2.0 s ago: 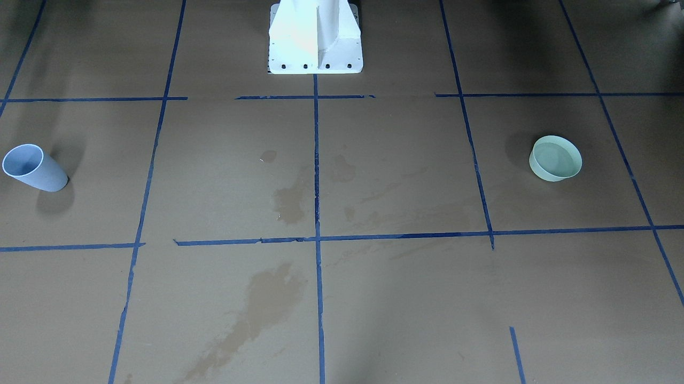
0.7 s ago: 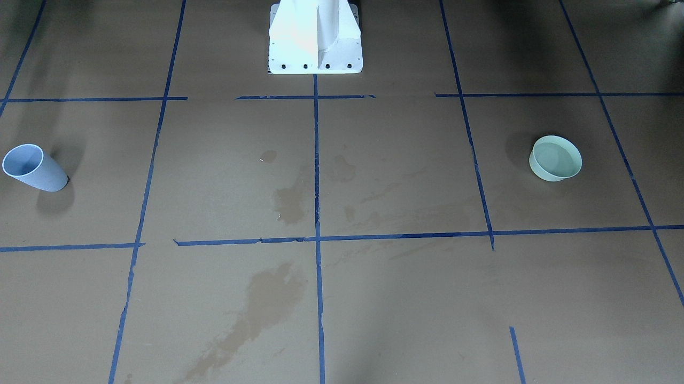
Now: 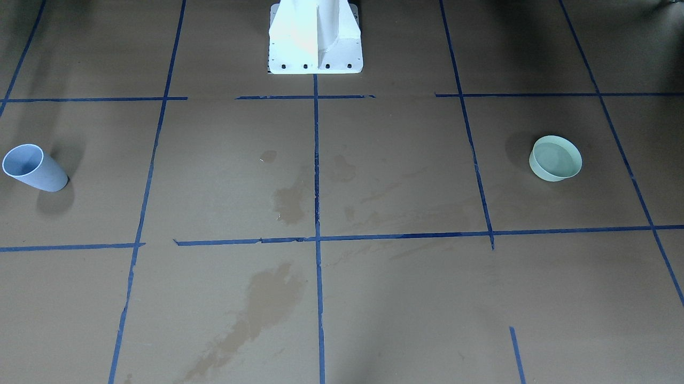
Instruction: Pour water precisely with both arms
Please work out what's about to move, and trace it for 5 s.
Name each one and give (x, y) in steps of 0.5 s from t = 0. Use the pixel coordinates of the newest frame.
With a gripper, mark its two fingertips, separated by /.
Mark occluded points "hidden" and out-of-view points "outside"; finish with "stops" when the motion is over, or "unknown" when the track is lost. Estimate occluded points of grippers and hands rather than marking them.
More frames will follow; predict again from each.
pale green bowl: (556, 158) (556, 158) (556, 158) (556, 158) (556, 158) (556, 158) (552, 159) (536, 161) (519, 164) (481, 164) (422, 162)
robot's left gripper: outside outside/(654, 116) (635, 141)/(603, 142) (605, 150)/(574, 151) (596, 152)/(567, 154) (586, 153)/(566, 154) (577, 155)/(565, 155) (568, 157)/(567, 157) (549, 162)/(548, 162) (500, 166)/(499, 166) (437, 159)/(436, 159)

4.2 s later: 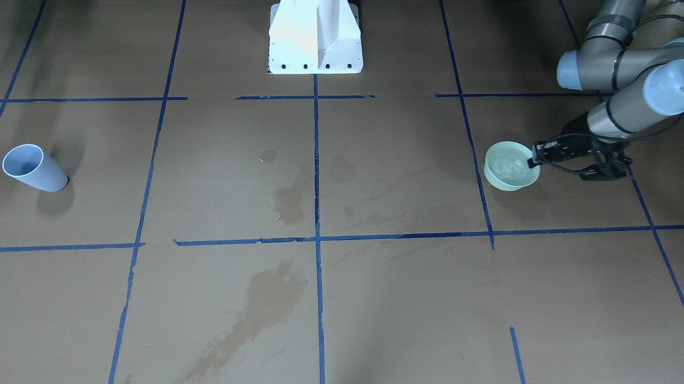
pale green bowl: (512, 165) (453, 163) (395, 160) (336, 158) (318, 160) stops
robot's left gripper: (531, 165)/(530, 165) (472, 164)/(471, 164) (406, 154)/(405, 154) (359, 158)/(358, 158) (338, 161)/(337, 161) (334, 162)/(333, 162) (340, 165)/(338, 165) (350, 163)/(325, 160) (370, 148)/(334, 143) (399, 134)/(363, 129) (409, 133)/(372, 129)
robot's right gripper: outside outside outside outside outside outside outside outside outside (18, 112)/outside (43, 120)/(5, 127)

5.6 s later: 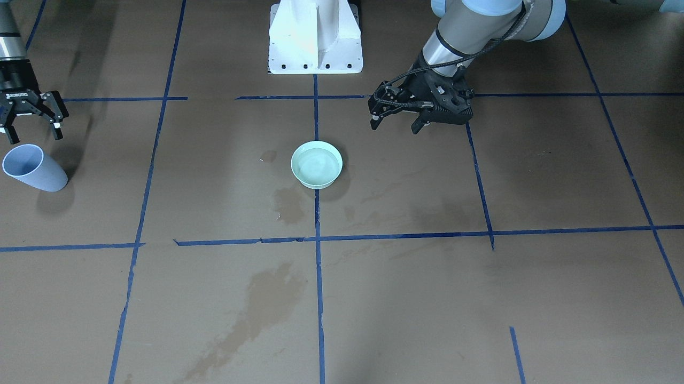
robot's left gripper: (410, 132)/(373, 128) (412, 132)/(375, 129) (412, 131)/(375, 128) (412, 128)/(374, 124) (420, 122)/(382, 118) stops
robot's right gripper: (57, 137)/(16, 141) (51, 143)/(7, 145) (52, 151)/(9, 151) (61, 155)/(19, 157) (62, 156)/(20, 158) (63, 158)/(21, 161) (59, 162)/(17, 165) (60, 167)/(17, 169) (58, 168)/(15, 171) (55, 170)/(12, 172) (53, 172)/(14, 174)

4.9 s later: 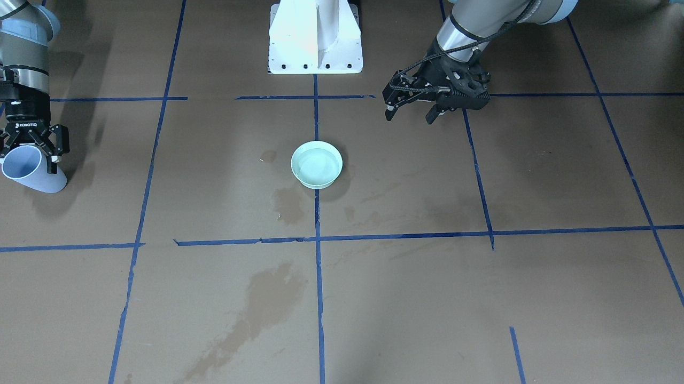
light blue cup: (33, 170) (69, 173) (104, 177) (139, 180) (195, 174) (222, 166) (246, 157) (265, 150) stops
robot's left gripper: (425, 122)/(388, 119) (426, 120)/(389, 116) (431, 120)/(394, 116) (435, 121)/(398, 118) (436, 122)/(400, 120) stops
robot's right gripper: (53, 171)/(12, 173) (60, 173)/(20, 177) (108, 183)/(67, 190) (162, 184)/(122, 193) (219, 180)/(181, 189) (267, 159)/(232, 164) (280, 159)/(251, 160) (283, 158)/(260, 155) (283, 154)/(267, 149) (280, 156)/(272, 149) (280, 156)/(279, 149)

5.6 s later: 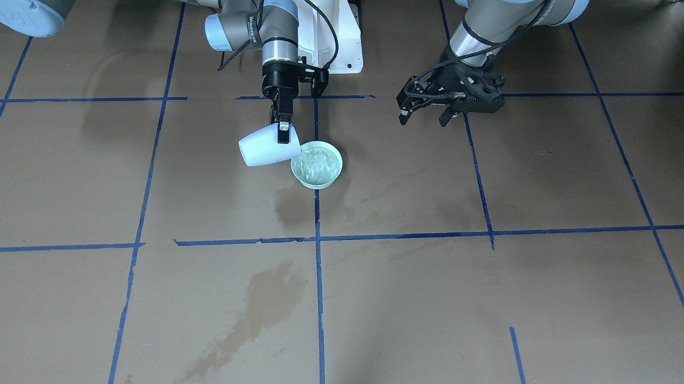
light blue cup: (270, 145) (274, 143) (278, 142) (276, 139) (275, 137) (218, 139) (158, 143) (98, 159) (65, 174) (36, 189) (22, 196)
robot's right gripper: (278, 156)/(284, 148) (277, 156)/(288, 149) (287, 153)/(290, 145) (299, 148)/(279, 145) (290, 143)/(257, 147) (248, 138)/(211, 144) (186, 147)/(148, 152) (125, 164)/(84, 166) (71, 191)/(29, 189) (44, 203)/(4, 200) (35, 205)/outside

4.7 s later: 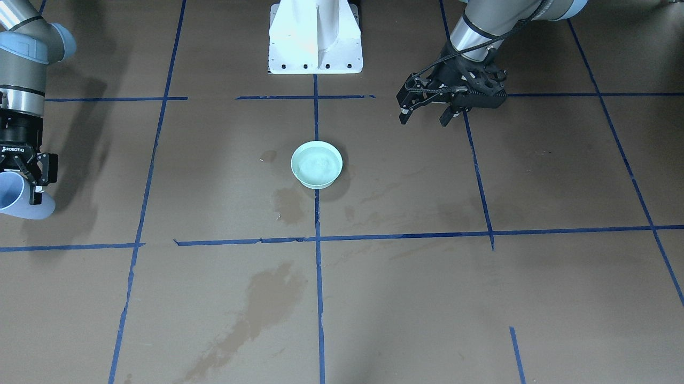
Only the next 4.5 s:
robot's left gripper: (439, 125)/(402, 123) (439, 124)/(402, 122) (439, 124)/(402, 122) (440, 123)/(403, 121) (441, 121)/(403, 118) (441, 120)/(403, 118) (441, 120)/(403, 118) (440, 121)/(403, 119) (433, 123)/(396, 122) (400, 133)/(365, 134)
robot's right gripper: (38, 204)/outside (34, 206)/outside (36, 206)/outside (43, 204)/(5, 201) (47, 202)/(4, 199) (50, 198)/(7, 196) (54, 185)/(13, 186) (59, 161)/(20, 165) (57, 134)/(20, 141) (27, 127)/outside

